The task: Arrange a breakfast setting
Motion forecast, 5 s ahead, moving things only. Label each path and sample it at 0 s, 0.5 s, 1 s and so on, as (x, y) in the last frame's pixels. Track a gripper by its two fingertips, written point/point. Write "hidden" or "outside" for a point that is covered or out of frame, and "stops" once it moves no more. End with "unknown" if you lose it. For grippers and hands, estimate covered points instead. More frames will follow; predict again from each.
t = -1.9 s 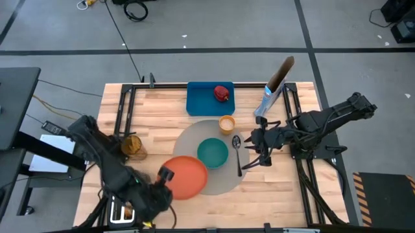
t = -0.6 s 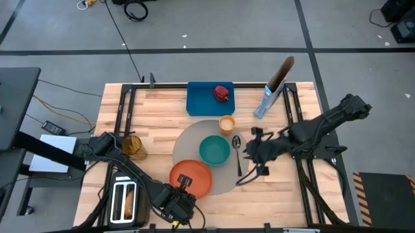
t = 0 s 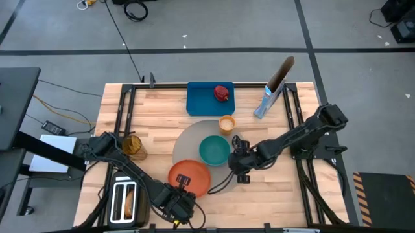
red and yellow apple: (221, 93) (221, 93) (221, 93) (221, 93) (221, 93) (221, 93) (221, 93) (221, 93) (221, 93) (217, 90) (204, 93)
robot's left gripper: (183, 197)/(182, 198) (184, 195)/(182, 199) (184, 189)/(182, 193) (190, 183)/(188, 188) (187, 164)/(185, 169) (184, 140)/(183, 145) (184, 135)/(184, 140) (185, 135)/(185, 140) (185, 134)/(185, 139) (186, 129)/(186, 133) (192, 123)/(192, 128)
robot's right gripper: (234, 167)/(235, 161) (229, 163)/(230, 156) (229, 160)/(230, 154) (233, 140)/(233, 133) (215, 107)/(217, 100) (214, 98)/(219, 85) (216, 97)/(222, 86) (218, 98)/(224, 87) (219, 100)/(224, 90) (215, 96)/(219, 84) (201, 98)/(208, 86)

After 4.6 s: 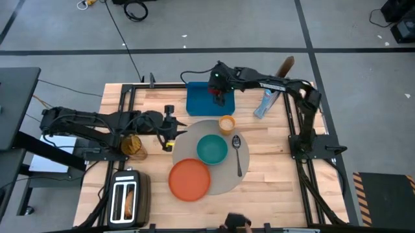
red and yellow apple: (216, 89) (201, 94) (185, 98) (184, 113) (186, 116) (187, 115) (186, 115) (185, 114) (182, 114) (182, 110) (188, 103)
robot's left gripper: (187, 126)/(187, 131) (193, 123)/(193, 127) (184, 122)/(184, 125) (184, 118)/(185, 126) (183, 116)/(184, 123) (186, 114)/(187, 122) (188, 113)/(189, 119) (188, 117)/(188, 118) (190, 117)/(190, 117) (183, 110)/(183, 111) (182, 104)/(182, 105)
robot's right gripper: (214, 96)/(218, 84) (195, 95)/(202, 83) (183, 107)/(185, 89) (185, 124)/(183, 105) (187, 125)/(184, 105) (188, 124)/(186, 104) (186, 123)/(185, 103) (186, 121)/(185, 101) (185, 124)/(182, 102) (186, 122)/(184, 99) (201, 114)/(204, 91)

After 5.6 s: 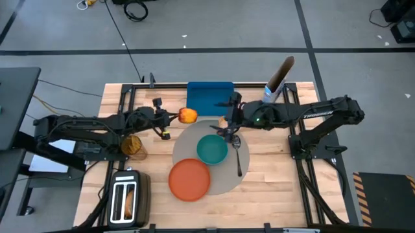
red and yellow apple: (187, 115) (187, 122) (189, 129) (191, 135) stops
robot's left gripper: (178, 115)/(178, 115) (177, 121)/(177, 121) (182, 125)/(181, 126) (184, 129)/(184, 130) (185, 128)/(184, 133) (171, 127)/(170, 133) (154, 139)/(156, 144) (141, 173)/(144, 178) (124, 201)/(129, 205) (125, 204)/(130, 207) (126, 205)/(131, 208)
robot's right gripper: (210, 126)/(214, 106) (219, 129)/(222, 110) (236, 138)/(238, 121) (241, 146)/(243, 130) (240, 148)/(242, 132) (237, 148)/(240, 131) (232, 151)/(234, 134) (232, 158)/(234, 140) (232, 166)/(232, 148) (237, 180)/(235, 161) (238, 181)/(235, 162)

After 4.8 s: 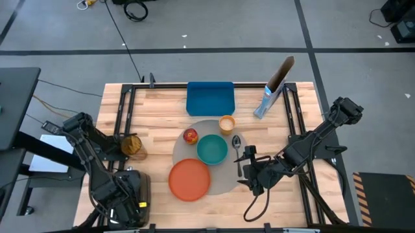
bagel half: hidden hidden hidden (129, 190) (153, 184) hidden hidden (192, 177) stops
robot's left gripper: (125, 205)/(131, 208) (128, 205)/(129, 205) (122, 196)/(123, 196) (116, 188)/(117, 188) (144, 179)/(144, 179) (175, 183)/(176, 184) (184, 176)/(184, 177) (185, 173)/(185, 175) (180, 158)/(182, 163) (192, 132)/(195, 137) (184, 132)/(190, 143)
robot's right gripper: (238, 181)/(235, 162) (238, 181)/(235, 162) (237, 182)/(234, 163) (239, 184)/(235, 165) (239, 192)/(234, 173) (241, 196)/(236, 177) (241, 195)/(237, 176) (243, 194)/(239, 176) (237, 186)/(235, 168) (237, 184)/(234, 166) (239, 187)/(236, 170)

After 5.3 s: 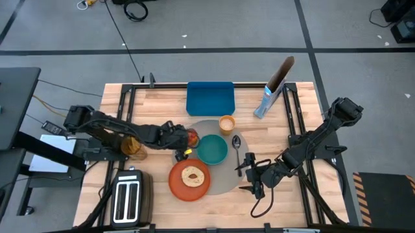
light blue cereal box: (274, 88) (274, 88) (274, 88) (274, 88) (274, 88) (274, 88) (274, 88) (275, 89) (275, 92) (270, 108) (267, 112)
robot's left gripper: (181, 135)/(187, 146) (182, 134)/(187, 145) (183, 129)/(190, 139) (183, 125)/(190, 134) (182, 127)/(188, 137) (182, 132)/(187, 145) (196, 135)/(199, 151) (206, 141)/(208, 156) (224, 142)/(227, 157) (238, 143)/(241, 158) (249, 131)/(256, 143)
robot's right gripper: (239, 187)/(235, 170) (239, 188)/(235, 171) (238, 188)/(235, 171) (238, 188)/(234, 171) (237, 179)/(235, 161) (250, 125)/(259, 111) (257, 95)/(269, 84) (261, 99)/(271, 91) (267, 97)/(267, 97) (269, 106)/(269, 106) (265, 118)/(265, 118)

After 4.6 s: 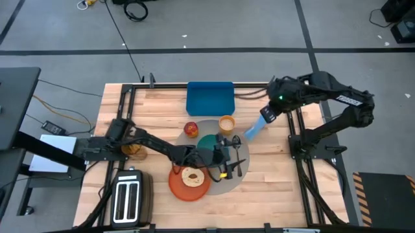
light blue cereal box: (268, 111) (266, 112) (264, 112) (265, 115) (267, 122) (269, 125) (261, 125) (237, 111) (244, 110) (251, 111) (249, 110)
robot's left gripper: (241, 144)/(245, 159) (250, 128)/(258, 141) (250, 122)/(258, 134) (249, 121)/(257, 132) (256, 131)/(257, 132) (258, 132)/(258, 132) (241, 138)/(242, 138) (210, 119)/(210, 120) (216, 118)/(216, 119) (223, 116)/(223, 116) (220, 113)/(220, 114)
robot's right gripper: (268, 109)/(268, 109) (265, 119)/(265, 119) (261, 122)/(261, 122) (258, 124)/(258, 124) (260, 119)/(261, 116) (278, 88)/(281, 79) (288, 92)/(290, 80) (267, 116)/(268, 102) (260, 139)/(259, 121) (256, 142)/(251, 120) (259, 141)/(254, 118)

